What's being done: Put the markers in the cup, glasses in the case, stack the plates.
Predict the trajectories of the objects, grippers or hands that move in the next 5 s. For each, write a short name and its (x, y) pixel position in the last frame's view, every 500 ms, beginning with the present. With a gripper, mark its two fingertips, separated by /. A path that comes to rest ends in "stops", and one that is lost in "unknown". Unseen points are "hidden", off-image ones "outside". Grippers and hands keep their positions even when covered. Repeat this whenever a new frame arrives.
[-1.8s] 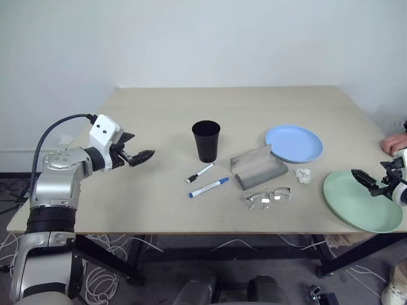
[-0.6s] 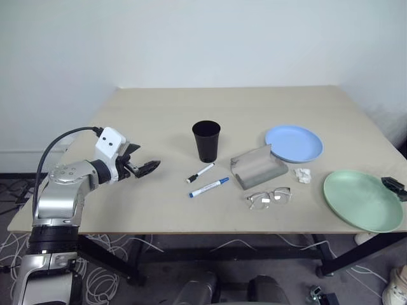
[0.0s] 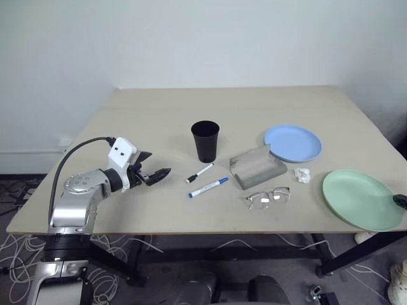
green plate: (363, 201) (363, 201) (357, 199) (342, 168) (313, 135) (295, 131) (292, 138) (291, 141) stops
left gripper: (153, 154)/(171, 169) (153, 154)/(172, 169) (153, 153)/(172, 169) (153, 151)/(173, 166) (153, 149)/(172, 164) (148, 148)/(169, 164) (144, 148)/(165, 163) (142, 147)/(163, 161) (144, 147)/(165, 162) (146, 149)/(167, 163) (148, 149)/(168, 164)
right gripper: (392, 197)/(406, 185) (377, 198)/(403, 201) (380, 197)/(390, 201) (371, 169)/(374, 173) (340, 133)/(344, 138) (317, 125)/(321, 129) (311, 129)/(316, 132) (309, 127)/(319, 126) (294, 135)/(315, 127) (287, 165)/(309, 154) (293, 176)/(302, 170)

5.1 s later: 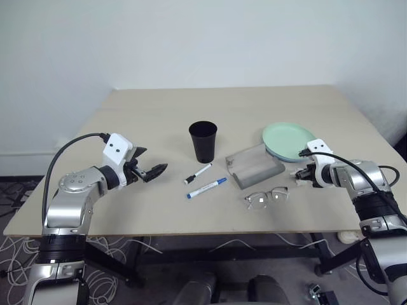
crumpled white tissue: (300, 176) (297, 134) (293, 134) (300, 142) (303, 142) stops
left gripper: (148, 149)/(168, 164) (146, 147)/(167, 163) (147, 146)/(168, 161) (152, 146)/(172, 161) (207, 159)/(223, 173) (245, 173)/(252, 192) (263, 180)/(267, 201) (269, 181)/(273, 200) (270, 181)/(274, 191) (269, 180)/(274, 189) (271, 184)/(274, 196)
right gripper: (295, 175)/(300, 172) (294, 132)/(299, 129) (287, 132)/(293, 128) (287, 123)/(308, 115) (301, 146)/(317, 128) (311, 166)/(322, 145) (318, 176)/(328, 153) (318, 177)/(330, 155) (316, 176)/(328, 155) (315, 173)/(328, 152) (314, 172)/(327, 151)

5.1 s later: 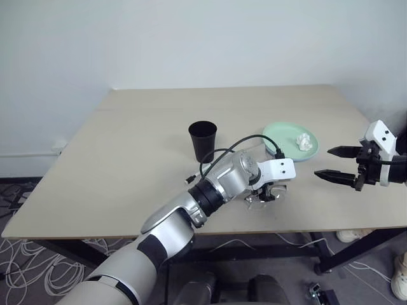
green plate: (290, 141) (290, 141) (294, 142) (295, 142) (297, 142) (299, 142) (303, 144) stops
crumpled white tissue: (303, 142) (303, 142) (307, 143) (309, 143) (311, 144) (313, 144) (317, 146) stops
clear-framed glasses: (266, 196) (266, 195) (276, 189) (279, 188) (273, 181) (266, 172) (267, 174) (265, 175) (245, 194) stops
gray glasses case: (253, 166) (253, 166) (258, 165) (258, 165) (259, 165) (261, 165) stops
left gripper: (271, 184)/(275, 198) (271, 186)/(275, 197) (277, 187)/(279, 191) (278, 188)/(280, 192) (272, 181)/(274, 185) (264, 172)/(266, 176) (265, 170)/(268, 177) (262, 162)/(267, 177) (246, 186)/(253, 208) (240, 173)/(245, 196) (240, 178)/(244, 199)
right gripper: (314, 172)/(327, 151) (312, 172)/(325, 151) (312, 172)/(325, 151) (311, 172)/(325, 151) (311, 172)/(324, 151) (310, 172)/(323, 150) (309, 171)/(322, 150) (308, 172)/(321, 150) (308, 182)/(316, 159) stops

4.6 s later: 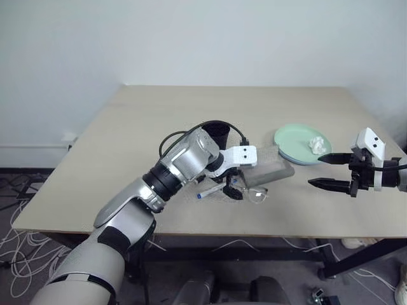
clear-framed glasses: (245, 194) (245, 194) (245, 194) (245, 194) (247, 193) (259, 188) (268, 163) (269, 163) (264, 164) (260, 165) (262, 169)
blue-capped marker: (217, 188) (217, 188) (217, 188) (217, 188) hidden (212, 180) (212, 180) hidden hidden hidden hidden
left gripper: (238, 176)/(243, 199) (240, 179)/(244, 199) (242, 182)/(245, 200) (244, 184)/(246, 198) (245, 184)/(247, 188) (254, 180)/(256, 185) (263, 158)/(265, 161) (265, 157)/(266, 161) (260, 157)/(262, 161) (258, 158)/(259, 162) (259, 162)/(261, 166)
right gripper: (308, 181)/(317, 159) (307, 182)/(316, 160) (306, 184)/(316, 162) (305, 185)/(316, 163) (305, 185)/(316, 163) (305, 185)/(316, 163) (305, 183)/(316, 161) (306, 187)/(317, 165) stops

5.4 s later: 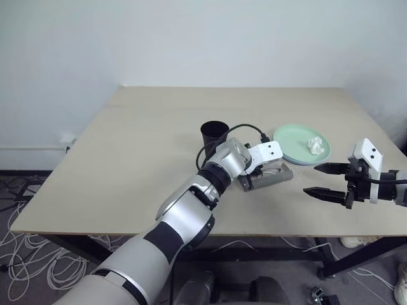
clear-framed glasses: (261, 174) (259, 188) (259, 189) (259, 189) (262, 190) (262, 192) hidden hidden hidden hidden hidden
gray glasses case: (263, 171) (262, 184) (261, 186) (261, 187) (265, 188) (267, 192) stops
left gripper: (260, 169)/(262, 173) (256, 182)/(258, 188) (253, 171)/(256, 192) (256, 150)/(259, 165) (256, 156)/(259, 162) (256, 174)/(258, 179) (253, 183)/(255, 188) (229, 170)/(232, 175) (222, 165)/(225, 176) (223, 161)/(226, 178) (225, 162)/(230, 182)
right gripper: (303, 190)/(314, 168) (303, 189)/(314, 168) (302, 187)/(313, 166) (303, 185)/(313, 163) (302, 184)/(312, 163) (302, 184)/(313, 163) (301, 184)/(312, 163) (299, 182)/(310, 161) (297, 182)/(307, 160) stops

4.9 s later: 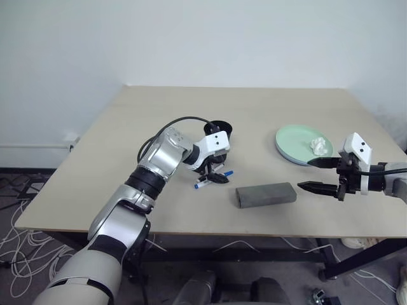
blue-capped marker: (214, 180) (215, 181) (218, 184) (218, 185) (218, 185) (218, 186) (218, 188) (227, 180) (240, 105) hidden hidden
left gripper: (225, 160)/(230, 182) (225, 168)/(229, 185) (226, 179)/(229, 186) (225, 175)/(230, 189) (225, 172)/(232, 191) (225, 175)/(231, 192) (225, 184)/(227, 191) (233, 177)/(235, 181) (245, 98)/(248, 102) (234, 102)/(244, 108) (223, 106)/(240, 114)

